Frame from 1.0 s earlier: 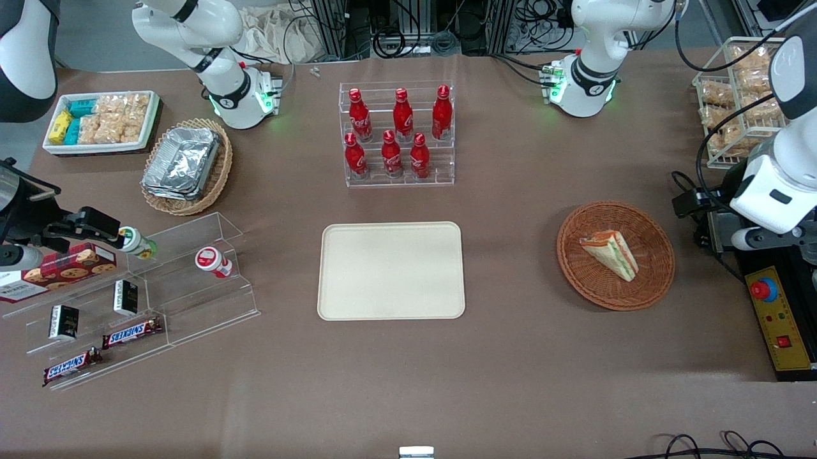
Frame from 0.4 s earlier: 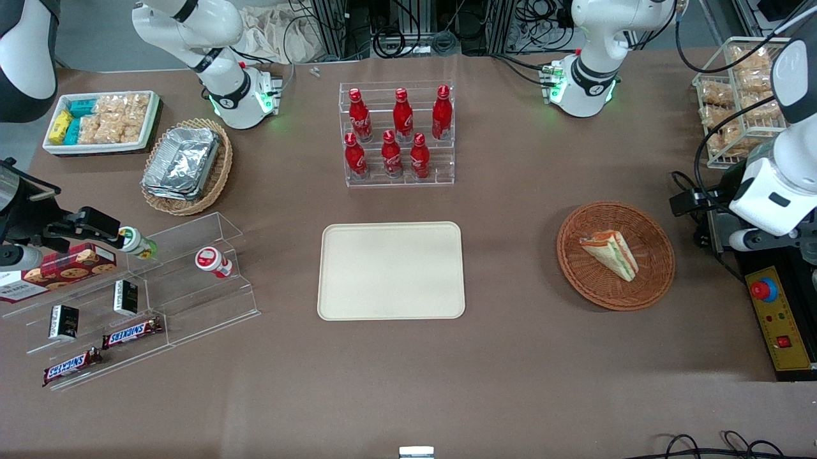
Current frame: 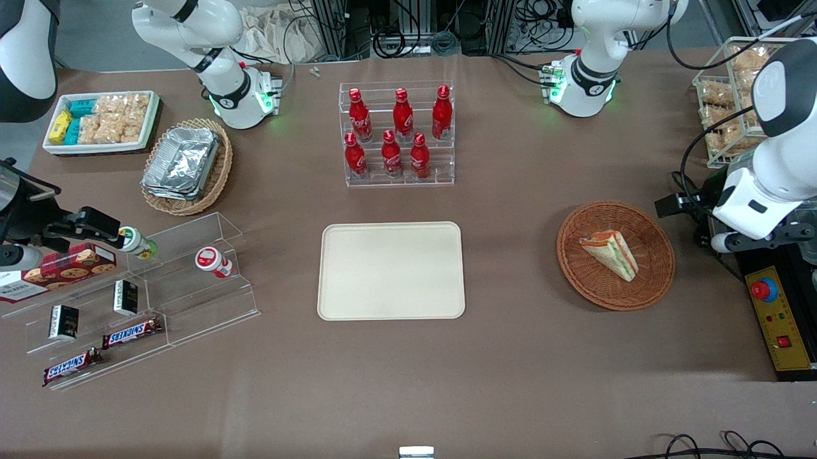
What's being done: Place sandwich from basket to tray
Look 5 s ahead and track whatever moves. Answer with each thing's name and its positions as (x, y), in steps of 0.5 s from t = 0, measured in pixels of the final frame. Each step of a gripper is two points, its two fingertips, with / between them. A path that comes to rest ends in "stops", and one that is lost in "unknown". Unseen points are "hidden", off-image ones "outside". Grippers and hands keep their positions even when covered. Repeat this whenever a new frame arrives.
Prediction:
triangular wrapped sandwich: (611, 254) (611, 254) (611, 254) (611, 254) (611, 254) (633, 237) (651, 219) (587, 221) (524, 234) (467, 256) (449, 264)
gripper: (660, 214)/(705, 206) (632, 222)/(667, 206) (615, 248)/(641, 226) (607, 255)/(630, 232) (603, 255)/(616, 241) (615, 243)/(620, 238) (655, 216)/(659, 211) (598, 209)/(604, 206) (508, 213)/(515, 211) (457, 238)/(463, 237) (442, 249)/(447, 249)

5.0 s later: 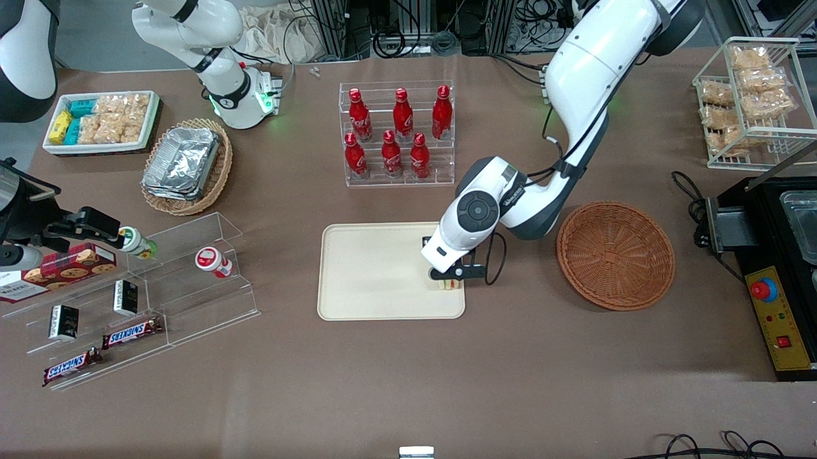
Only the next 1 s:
gripper: (442, 250)/(447, 249) (435, 253)/(450, 252) (450, 238)/(488, 234)

